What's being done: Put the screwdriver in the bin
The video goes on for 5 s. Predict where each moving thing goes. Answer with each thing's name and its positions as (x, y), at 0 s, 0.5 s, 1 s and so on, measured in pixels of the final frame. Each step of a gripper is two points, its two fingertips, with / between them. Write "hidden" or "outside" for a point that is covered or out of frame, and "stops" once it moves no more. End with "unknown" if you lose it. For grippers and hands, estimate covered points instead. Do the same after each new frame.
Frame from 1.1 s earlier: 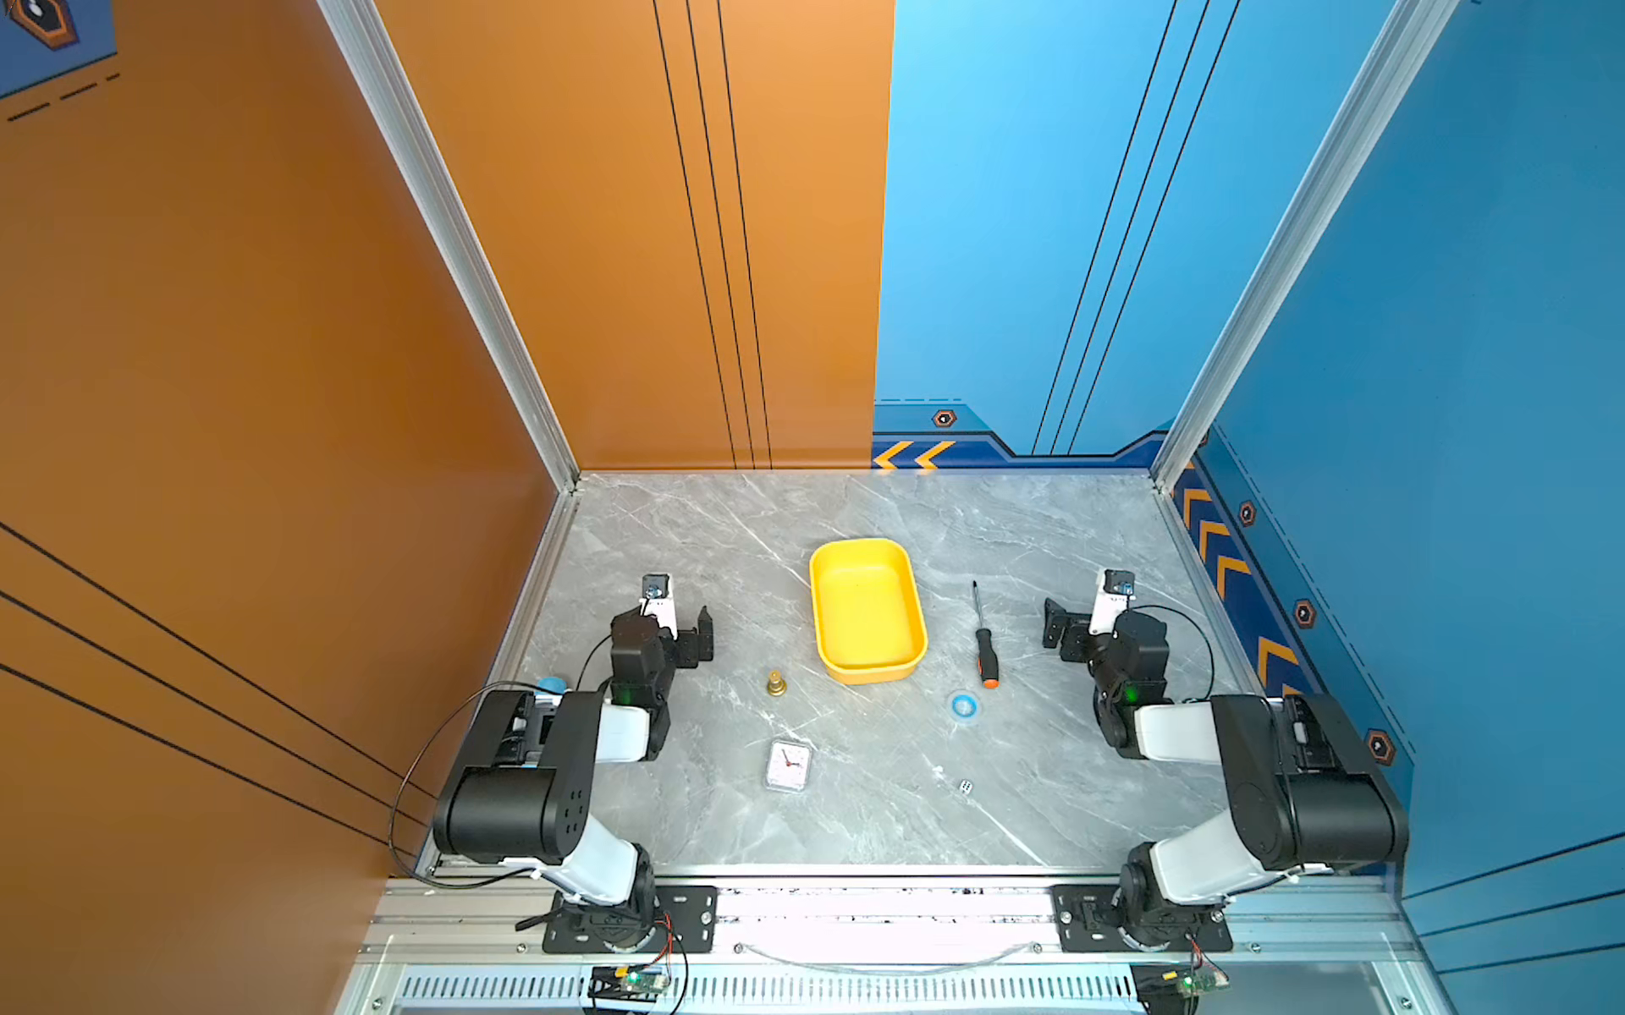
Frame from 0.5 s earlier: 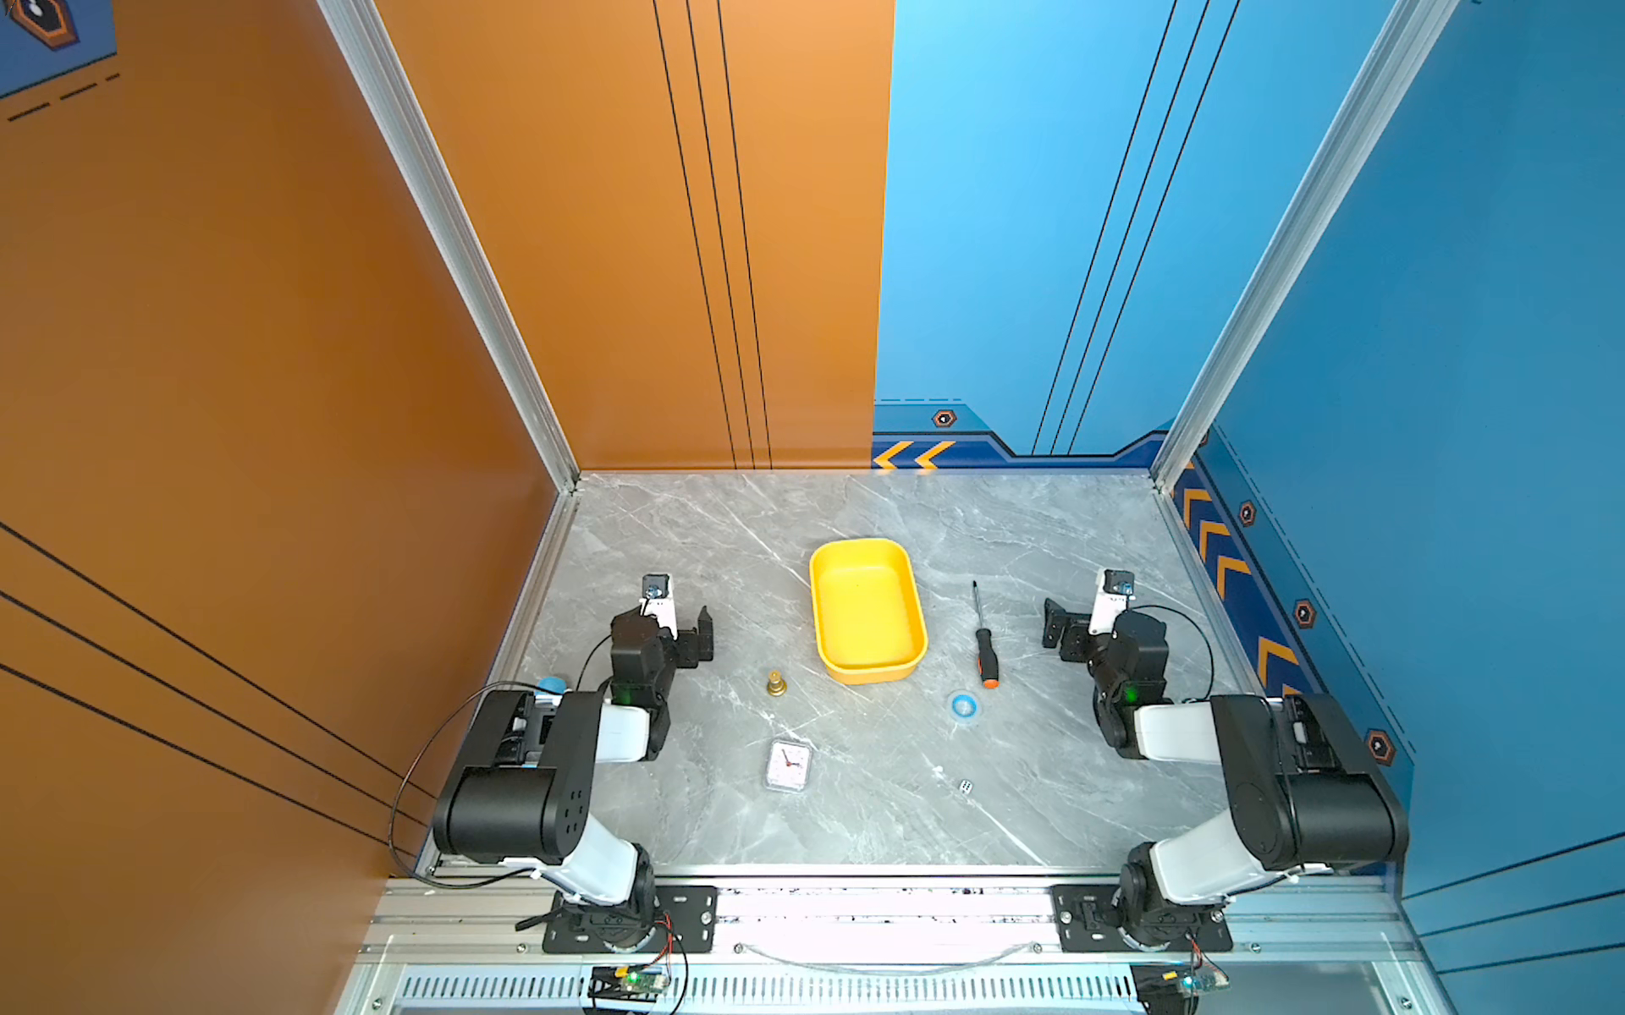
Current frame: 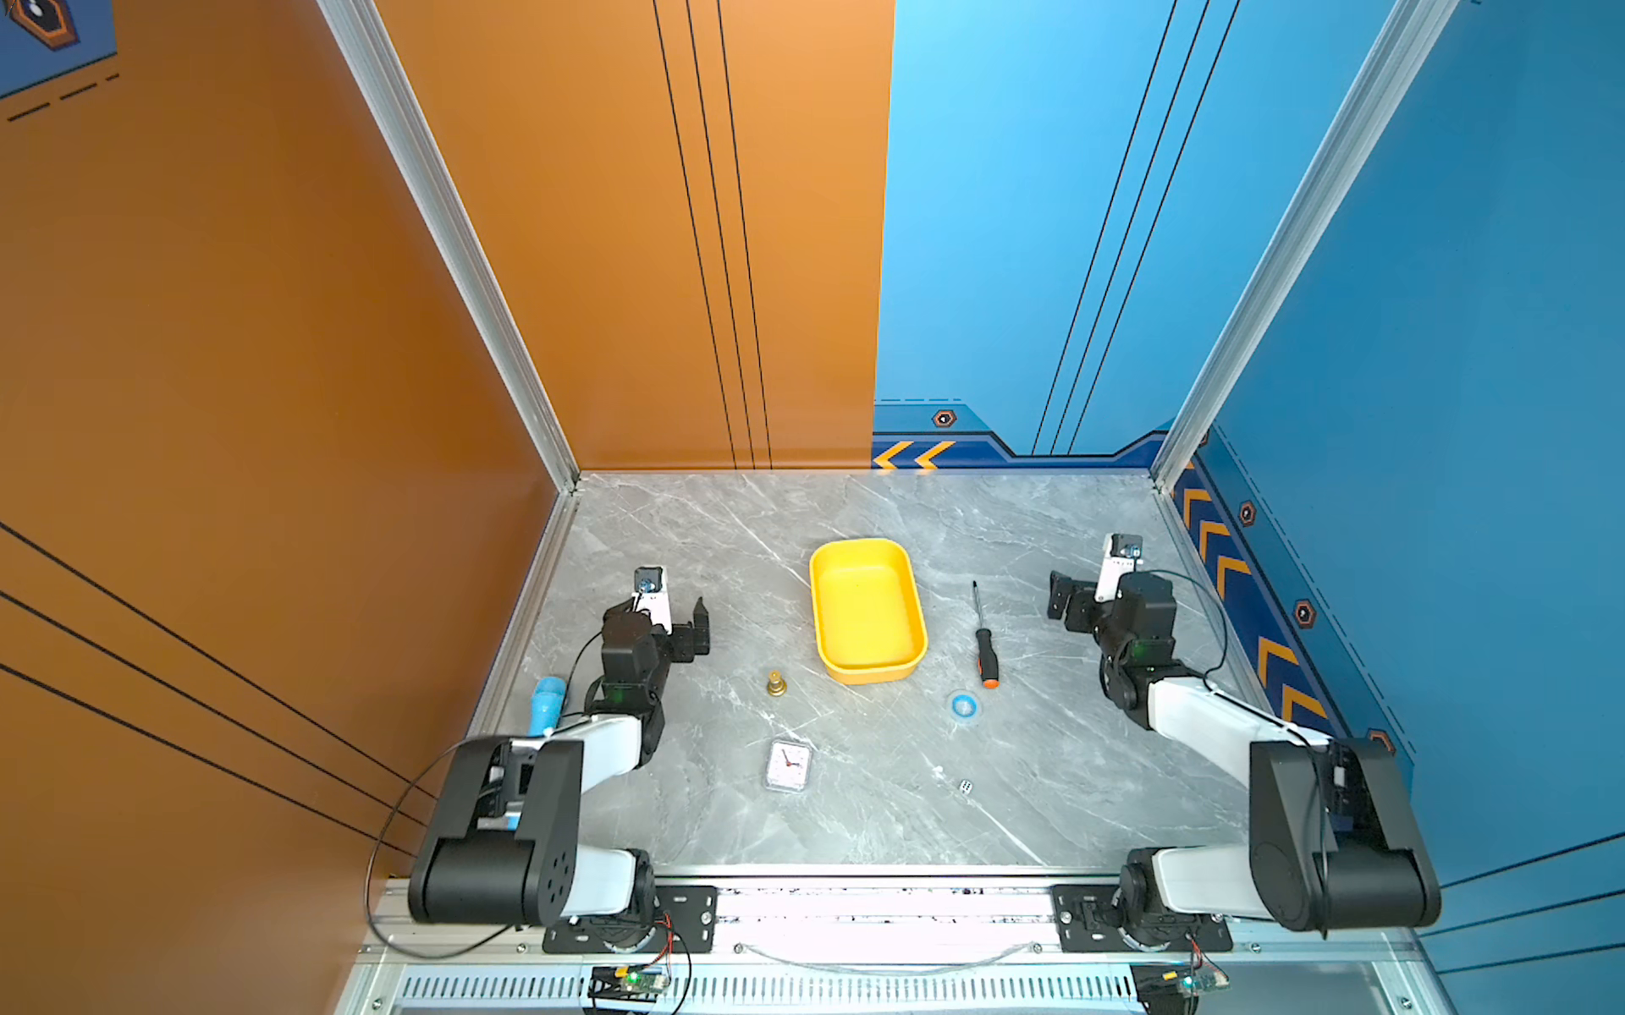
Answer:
black and orange screwdriver: (983, 639) (983, 639) (983, 639) (983, 639) (981, 637) (976, 616) (955, 545) (890, 570) (873, 593) (873, 601) hidden
left gripper: (706, 614)/(701, 594) (739, 599)/(741, 576) (752, 633)/(758, 614) (756, 641)/(764, 626) stops
right gripper: (1051, 591)/(1054, 571) (993, 627)/(993, 609) (965, 667)/(959, 651) (964, 671)/(954, 658) (974, 670)/(966, 662) (983, 650)/(972, 648) (961, 586)/(948, 584) (902, 610)/(889, 610) (882, 632)/(868, 632) (881, 641)/(865, 641) (881, 650)/(864, 650)

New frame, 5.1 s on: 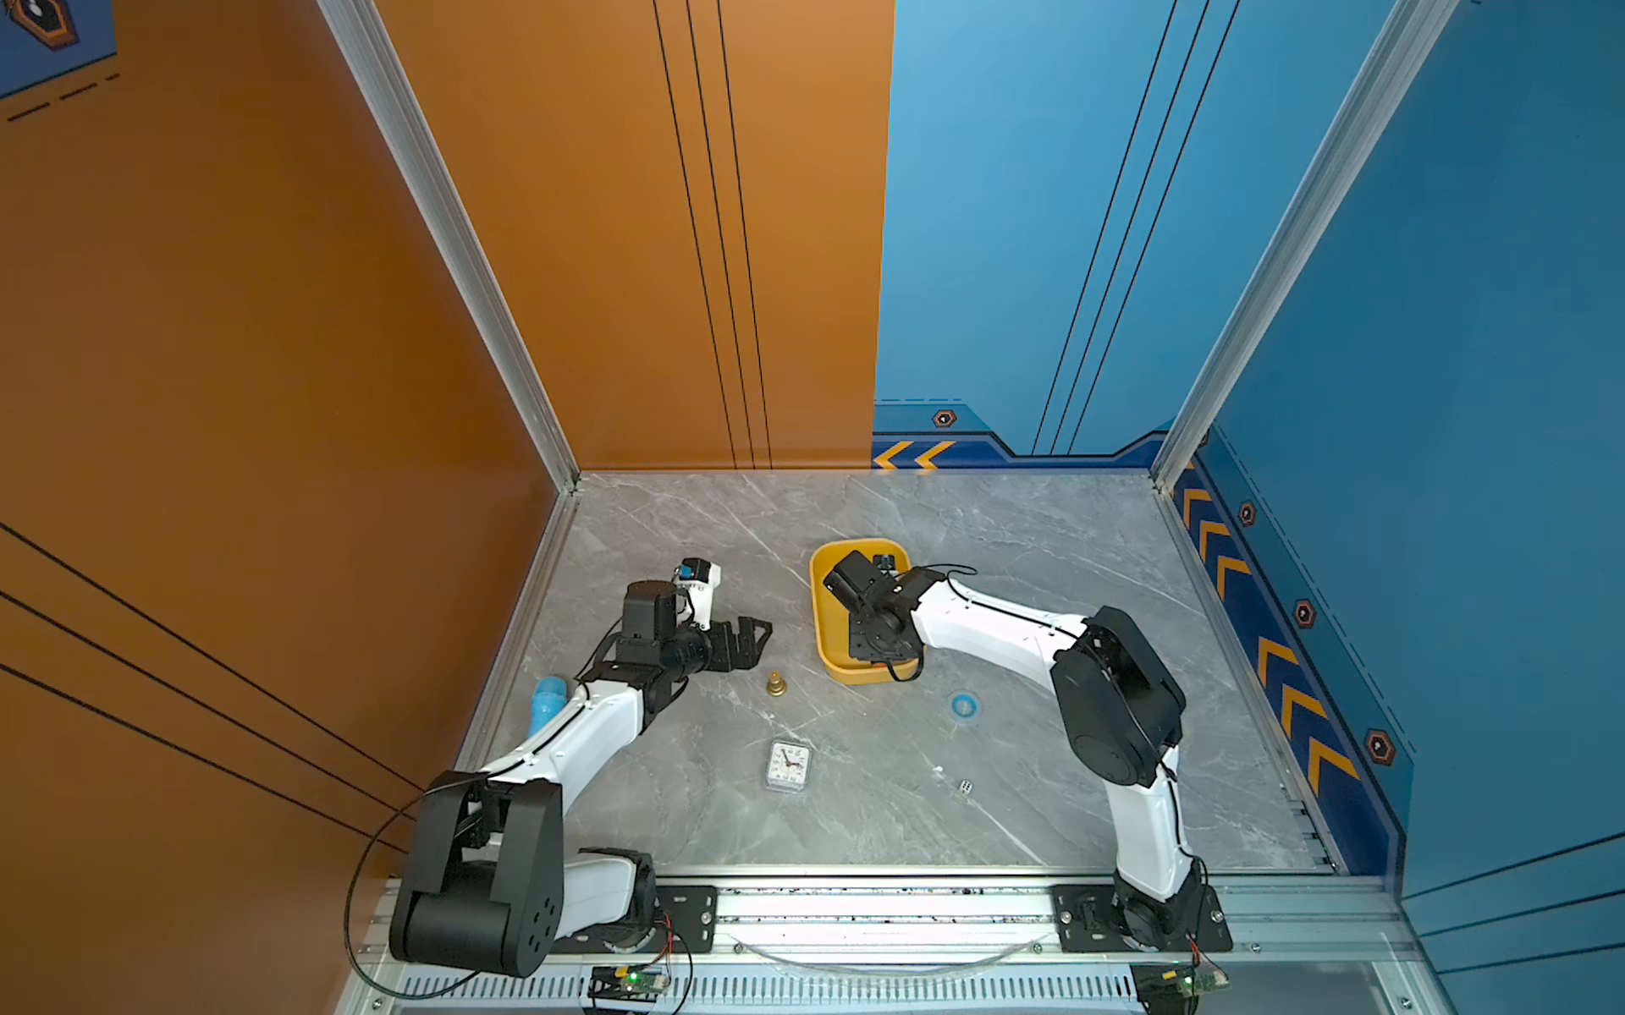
left gripper: (764, 639)/(774, 624) (764, 639)/(774, 624) (762, 639)/(772, 624) (759, 639)/(768, 624) (755, 639)/(763, 624) (741, 629)/(748, 611) (720, 624)/(723, 604) (707, 627)/(704, 608) stops
right gripper: (881, 652)/(863, 652) (881, 657)/(861, 657) (887, 657)/(858, 657) (911, 648)/(890, 642) (943, 644)/(933, 632) (988, 658)/(979, 644) (1027, 638)/(1021, 619) (1052, 624)/(1050, 603) stops

